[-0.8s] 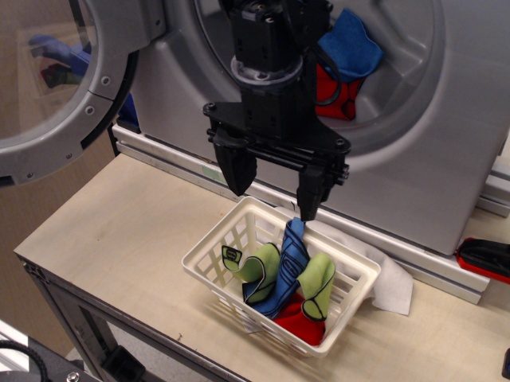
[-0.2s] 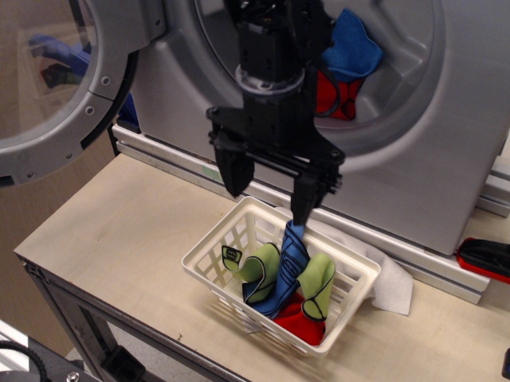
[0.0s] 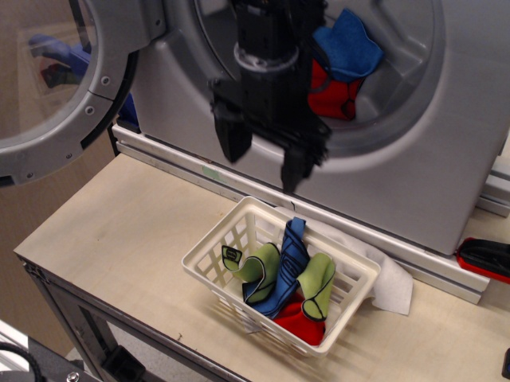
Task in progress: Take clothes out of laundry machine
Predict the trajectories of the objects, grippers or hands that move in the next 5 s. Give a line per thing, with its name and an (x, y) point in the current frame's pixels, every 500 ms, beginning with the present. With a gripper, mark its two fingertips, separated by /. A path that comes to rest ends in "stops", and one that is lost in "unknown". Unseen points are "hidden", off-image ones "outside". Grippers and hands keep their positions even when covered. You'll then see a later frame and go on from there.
blue cloth: (328, 60) (328, 60) (328, 60) (329, 63) (329, 65) (329, 71) (327, 94) (298, 158) (256, 214) (237, 236) (236, 237)
red cloth with black trim: (314, 88) (314, 88) (314, 88) (315, 90) (316, 93) (318, 103) (324, 143) (306, 212) (276, 244) (262, 254) (262, 254)
black robot gripper: (233, 162)/(288, 192) (240, 99)/(279, 135) (255, 80)/(286, 115) (264, 91)/(288, 116) (274, 103)/(289, 118) (280, 118)/(291, 125) (276, 148)/(292, 156) (258, 222)/(276, 228) (231, 265)/(267, 272) (226, 257)/(280, 264) (237, 219)/(306, 227)

